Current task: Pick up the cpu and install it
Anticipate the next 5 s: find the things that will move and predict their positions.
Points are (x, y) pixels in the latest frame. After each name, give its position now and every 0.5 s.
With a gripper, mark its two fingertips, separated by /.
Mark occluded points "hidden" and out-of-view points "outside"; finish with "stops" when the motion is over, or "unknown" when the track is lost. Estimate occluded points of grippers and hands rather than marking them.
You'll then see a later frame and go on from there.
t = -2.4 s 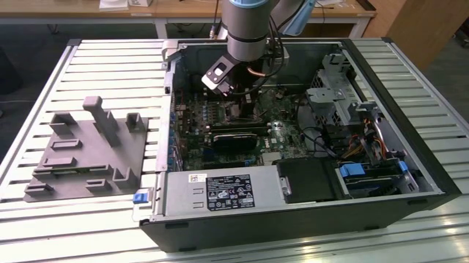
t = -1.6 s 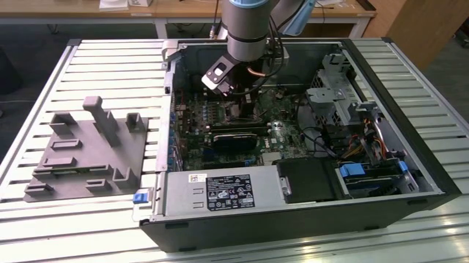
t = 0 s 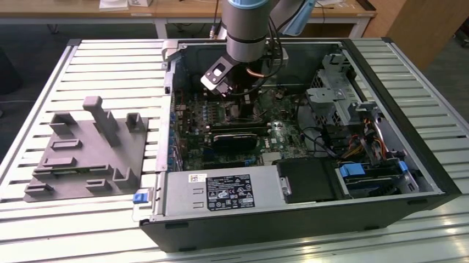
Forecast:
gripper: (242, 122)/(240, 110) (242, 123)/(239, 108) (242, 123)/(239, 108) (243, 121)/(240, 106) (242, 117)/(240, 107) (242, 114)/(241, 109) (241, 111)/(241, 111) (241, 110)/(241, 110) stops

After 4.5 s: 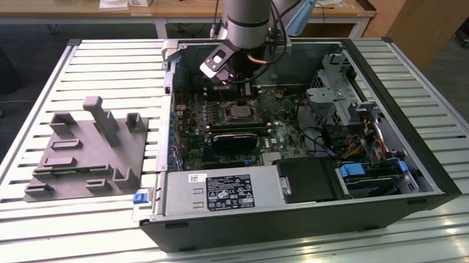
gripper: (242, 108)/(242, 108) (242, 107)/(242, 107) (242, 105)/(242, 105) (242, 102)/(242, 102) (243, 97)/(243, 97) (243, 90)/(243, 90) (243, 87)/(243, 87) (243, 88)/(243, 88) (247, 88)/(247, 88) (248, 89)/(248, 89) (254, 90)/(254, 90)

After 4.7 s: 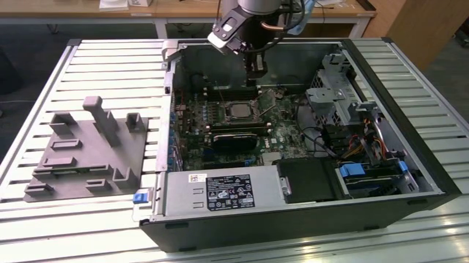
gripper: (250, 90)/(250, 90) (254, 91)/(254, 90) (255, 92)/(255, 92) (260, 93)/(260, 93) (262, 94)/(262, 94) (264, 96)/(264, 96) (267, 96)/(267, 96) (270, 97)/(270, 96) (272, 96)/(272, 96) (275, 97)/(275, 96) (277, 96)/(277, 96)

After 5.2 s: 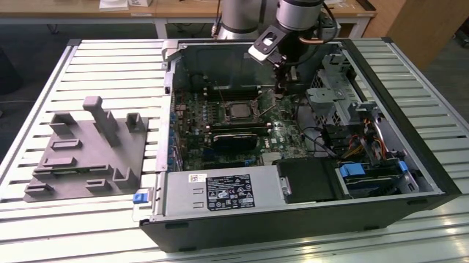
metal CPU socket load plate: (266, 102) (266, 102) (266, 102) (266, 102) (261, 101) (255, 102) (246, 106) (241, 109) stops
gripper: (278, 96)/(278, 96) (280, 96)/(280, 96) (280, 98)/(280, 98) (279, 100)/(279, 99) (271, 100)/(271, 100) (262, 101)/(262, 100) (257, 101)/(257, 101) (254, 102)/(254, 102) (251, 103)/(251, 103) (249, 103)/(249, 103) (247, 104)/(247, 104)

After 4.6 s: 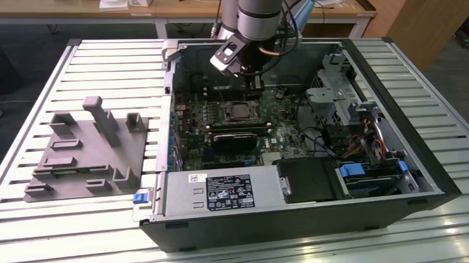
gripper: (249, 103)/(249, 103) (247, 104)/(247, 104) (245, 104)/(245, 104) (244, 106)/(244, 105) (240, 107)/(240, 107) (238, 110)/(237, 109) (235, 112)/(235, 111) (235, 113)/(235, 113) (235, 114)/(235, 114) (240, 114)/(240, 114) (241, 113)/(241, 113)

